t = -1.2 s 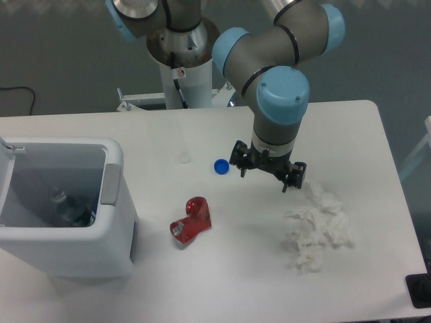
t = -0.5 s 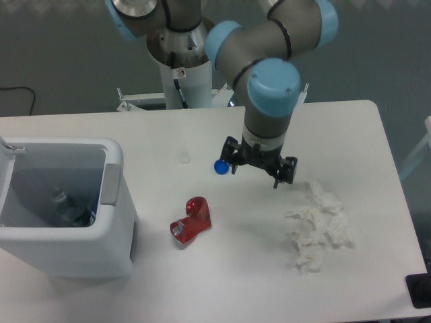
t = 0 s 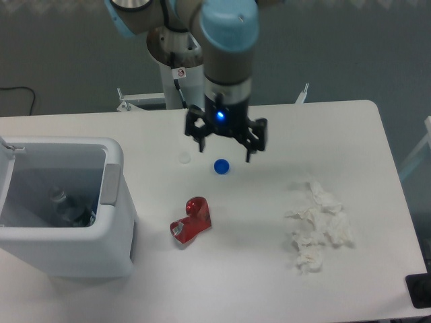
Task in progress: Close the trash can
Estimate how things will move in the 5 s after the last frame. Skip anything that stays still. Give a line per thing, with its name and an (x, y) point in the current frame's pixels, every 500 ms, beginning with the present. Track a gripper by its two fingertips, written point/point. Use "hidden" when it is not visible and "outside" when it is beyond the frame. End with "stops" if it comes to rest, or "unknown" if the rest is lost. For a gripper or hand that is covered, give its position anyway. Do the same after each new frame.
white trash can lid: (3, 165) (3, 165) (3, 165) (3, 165) (3, 165) (3, 165) (3, 165) (2, 165) (2, 155) (12, 167) (26, 179)
gripper: (248, 159)/(207, 149) (177, 131)/(147, 123) (113, 94)/(96, 89) (48, 79)/(42, 77) outside outside outside outside outside (25, 130)/(25, 130) (52, 146)/(52, 146)

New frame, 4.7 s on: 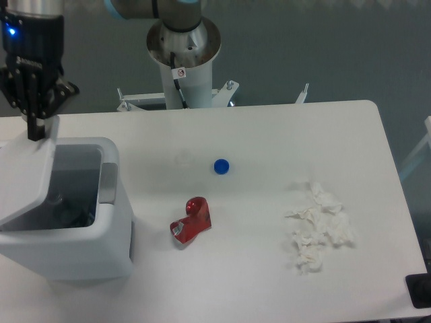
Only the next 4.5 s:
white trash can lid: (17, 176) (31, 181) (40, 185) (42, 187) stops
gripper: (37, 137)/(37, 137) (60, 152)/(60, 152) (82, 165)/(82, 165) (86, 170)/(86, 170) (86, 173)/(86, 173) (86, 181)/(86, 181) (90, 184)/(90, 184) (108, 176)/(60, 161) (271, 186)/(226, 179) (344, 194)/(305, 180)

